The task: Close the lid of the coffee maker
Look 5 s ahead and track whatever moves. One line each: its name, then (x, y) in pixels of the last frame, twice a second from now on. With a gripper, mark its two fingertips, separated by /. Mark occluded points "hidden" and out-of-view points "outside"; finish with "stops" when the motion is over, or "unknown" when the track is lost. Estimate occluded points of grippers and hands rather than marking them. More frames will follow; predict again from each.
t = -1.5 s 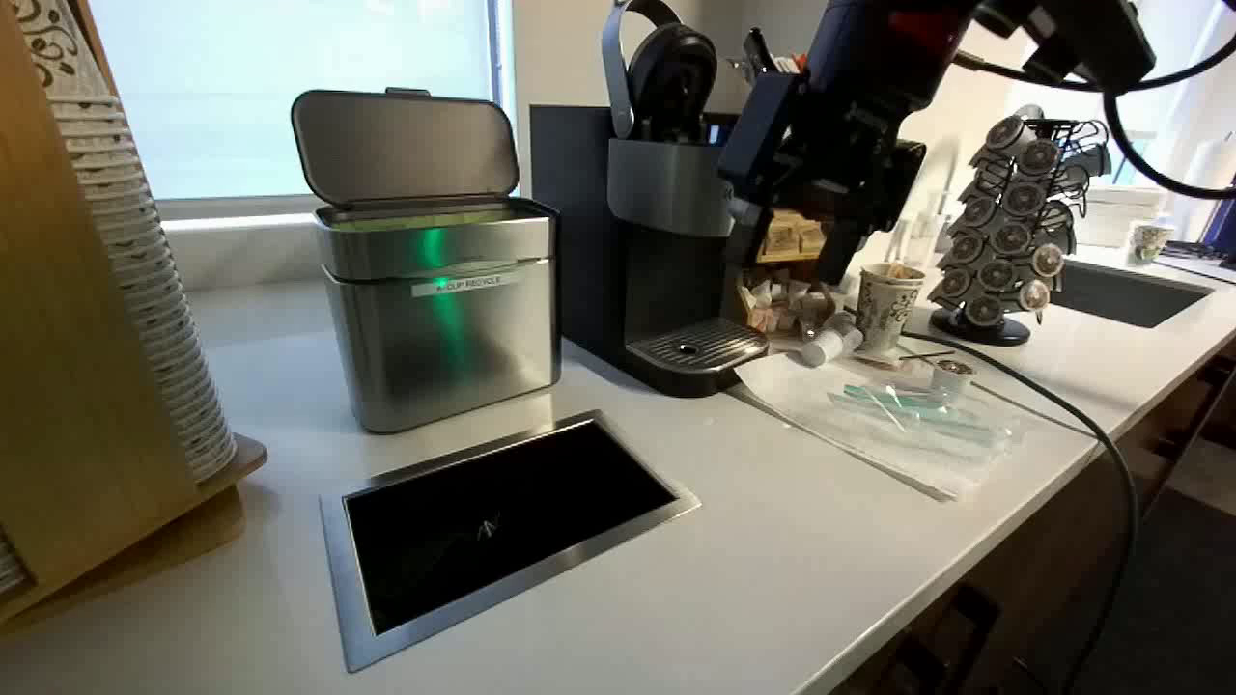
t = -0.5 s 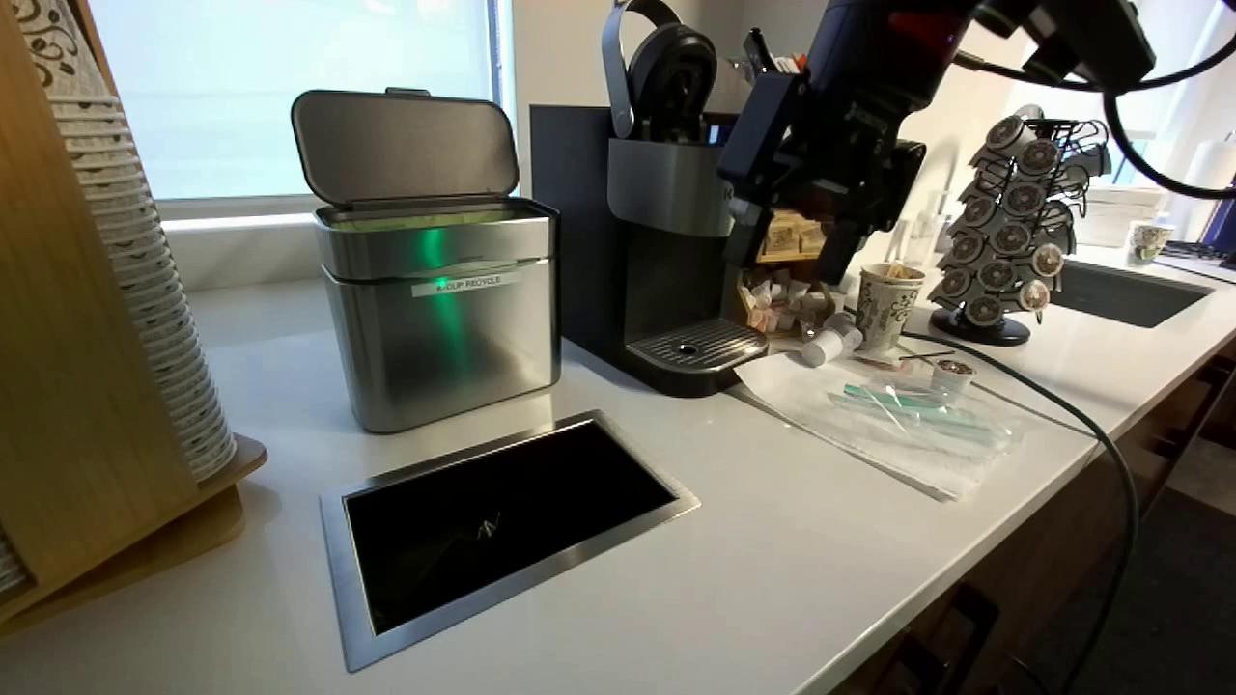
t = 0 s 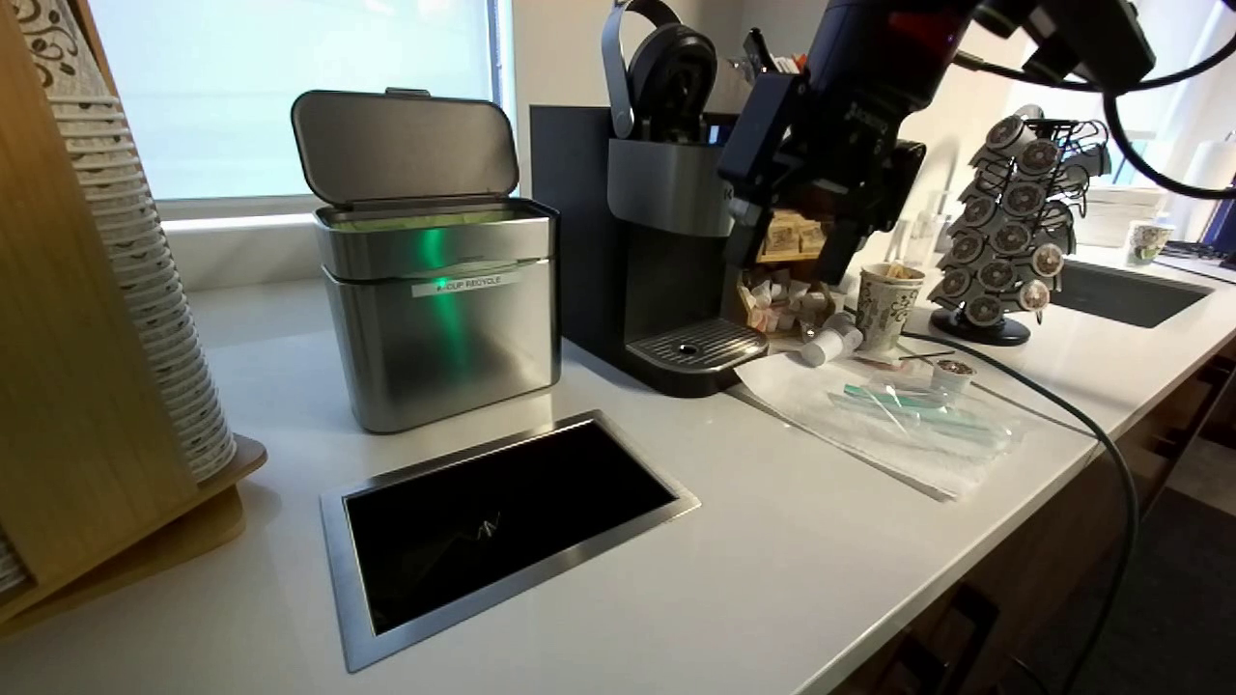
gripper: (820, 281)/(739, 268) (820, 281)/(739, 268) (820, 281)/(739, 268) (820, 281)/(739, 268) (820, 281)/(739, 268) (820, 281)/(739, 268) (820, 281)/(739, 268) (820, 281)/(739, 268) (795, 206)/(718, 196) (782, 125)/(705, 112) (774, 91)/(698, 75)

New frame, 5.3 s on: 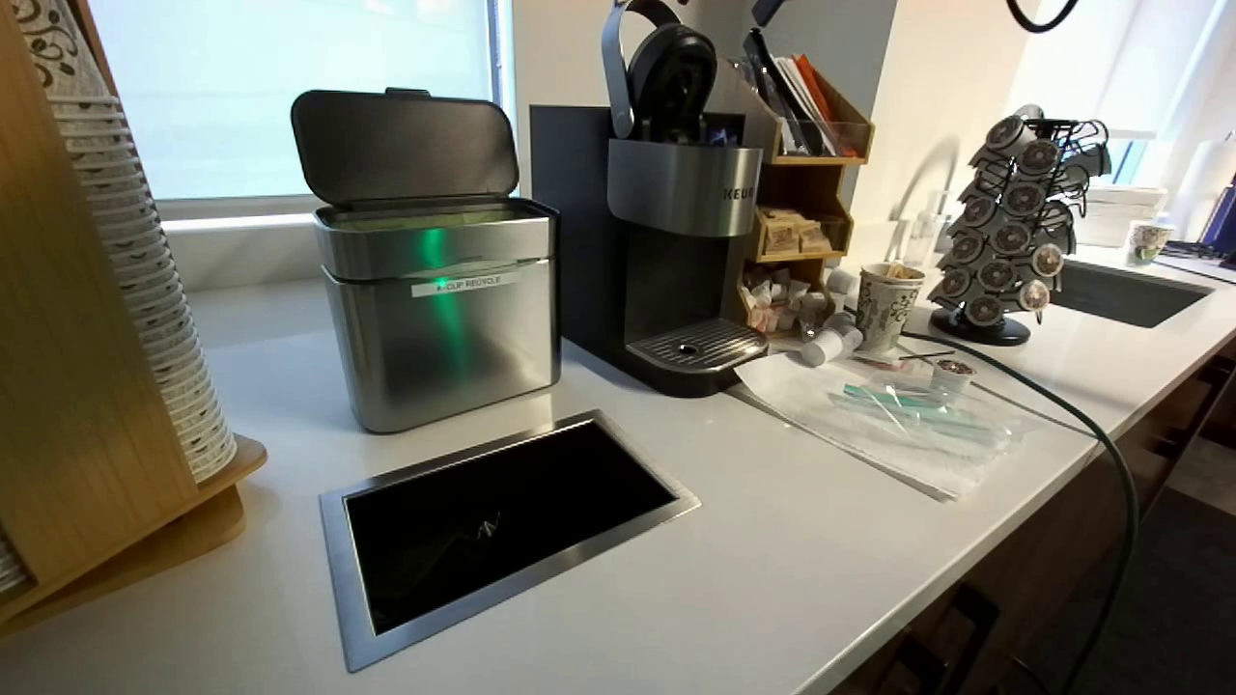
gripper: (754, 16)/outside outside outside outside outside outside outside outside outside outside (689, 0)/outside

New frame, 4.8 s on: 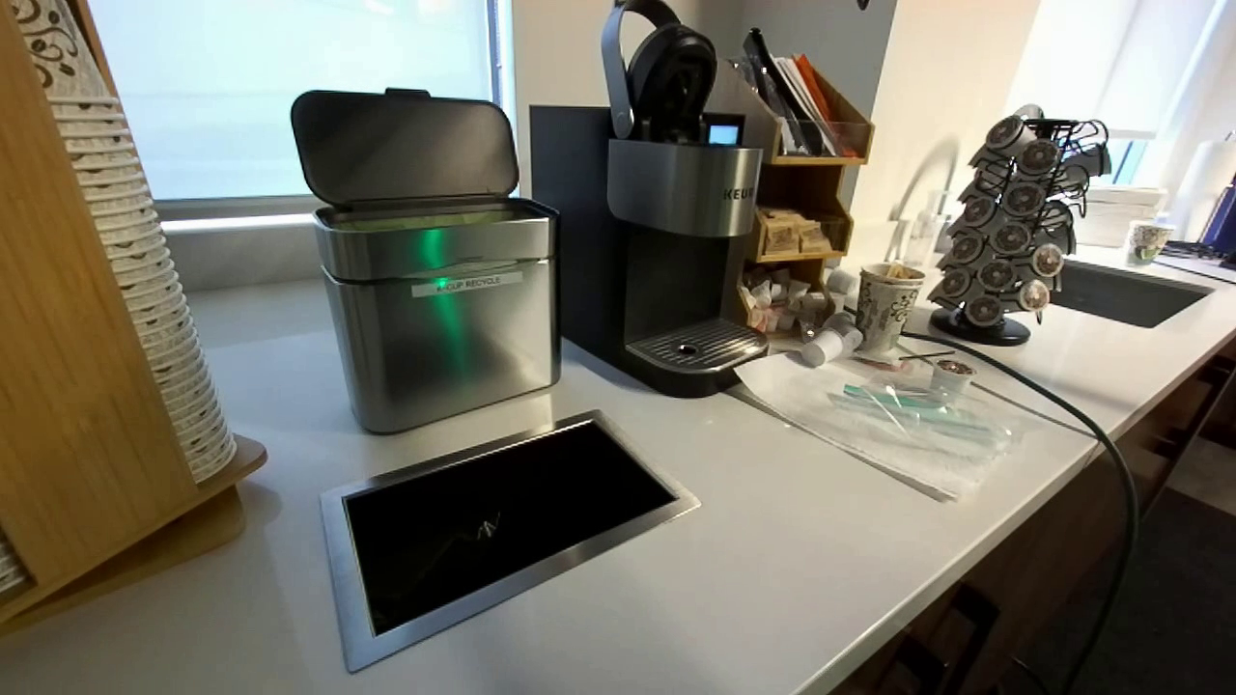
coffee maker lid with gray handle: (661, 73) (661, 73) (661, 73) (661, 73) (661, 73) (661, 73) (661, 73) (661, 72) (669, 70) (682, 76) (685, 97)
gripper: outside (690, 6)/outside (691, 3)/outside (696, 16)/(638, 6) (702, 14)/(642, 5) (703, 9)/outside (702, 10)/outside (702, 17)/(642, 5) (719, 9)/outside (747, 27)/(679, 3) (811, 66)/(736, 48)

